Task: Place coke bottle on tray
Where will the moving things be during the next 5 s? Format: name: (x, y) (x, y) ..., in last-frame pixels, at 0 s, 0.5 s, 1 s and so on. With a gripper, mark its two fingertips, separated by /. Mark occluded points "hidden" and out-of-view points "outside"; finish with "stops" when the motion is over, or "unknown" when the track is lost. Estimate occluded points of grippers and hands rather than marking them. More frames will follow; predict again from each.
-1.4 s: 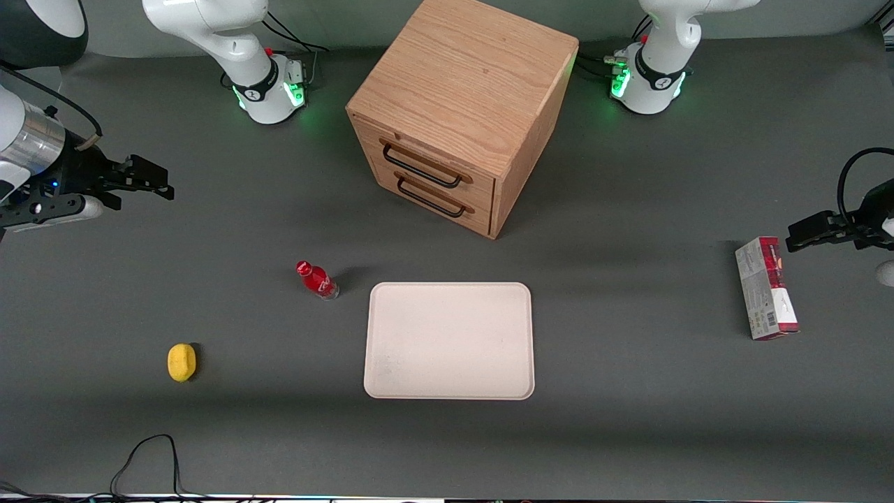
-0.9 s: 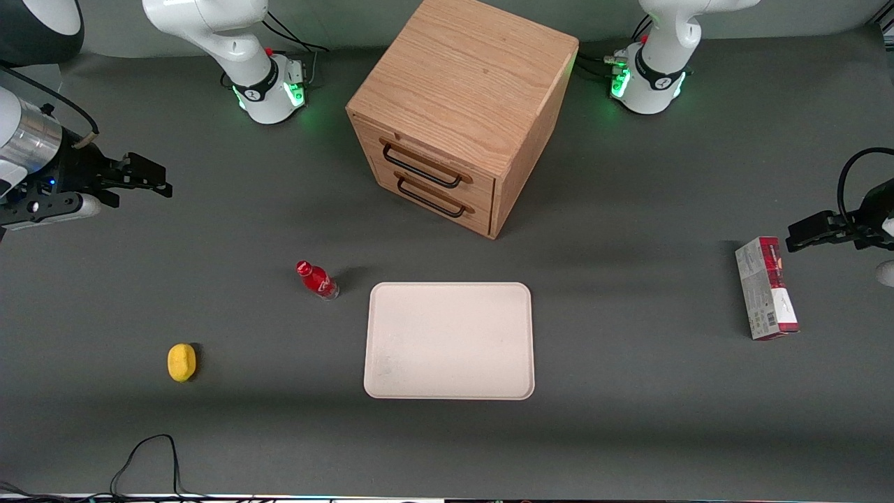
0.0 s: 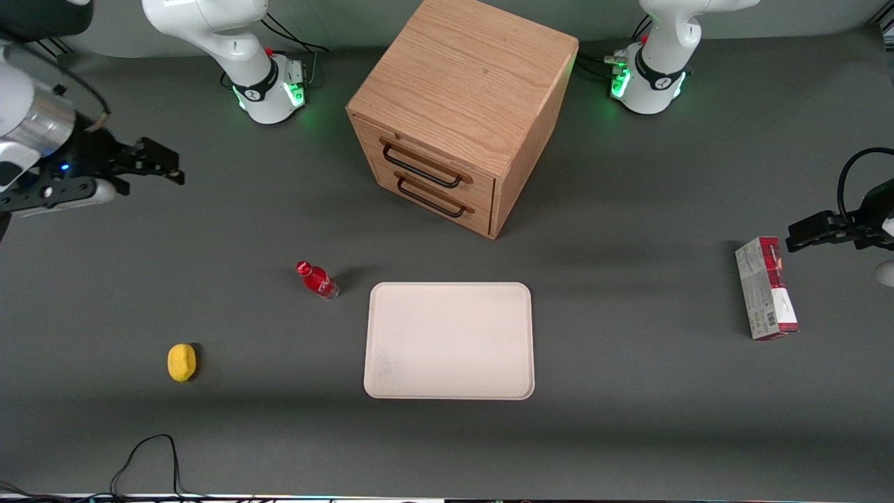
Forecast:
red coke bottle: (319, 279) (319, 279) (319, 279) (319, 279) (319, 279) (319, 279) (319, 279) (318, 280) (271, 257) (241, 246) (290, 284)
gripper: (132, 190)/(183, 180) (203, 176)/(257, 170) (210, 188)/(262, 183) (256, 241)/(301, 239) (283, 259)/(324, 256) (290, 268)/(329, 265) (299, 269)/(323, 267) (303, 270)/(317, 269) (251, 245)/(266, 245) (192, 215)/(210, 215) (264, 267)/(281, 268)

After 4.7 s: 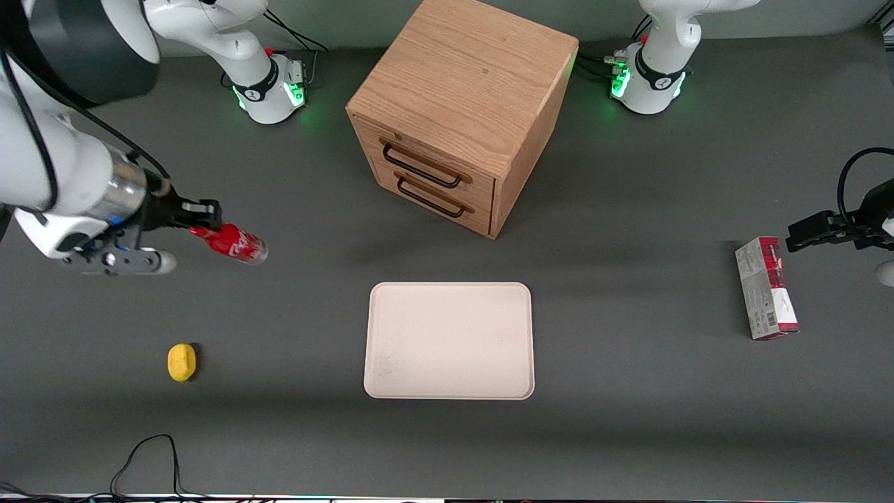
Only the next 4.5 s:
red coke bottle: (232, 243) (318, 307) (369, 355) (375, 364) stops
gripper: (202, 226)/(220, 226) (302, 302)/(318, 305) (352, 342)/(366, 347) (361, 346)/(374, 351) (362, 348)/(375, 353) (356, 346)/(383, 358) (349, 343)/(388, 360) (322, 324)/(365, 335) (201, 251)/(247, 248) (143, 198)/(190, 190)

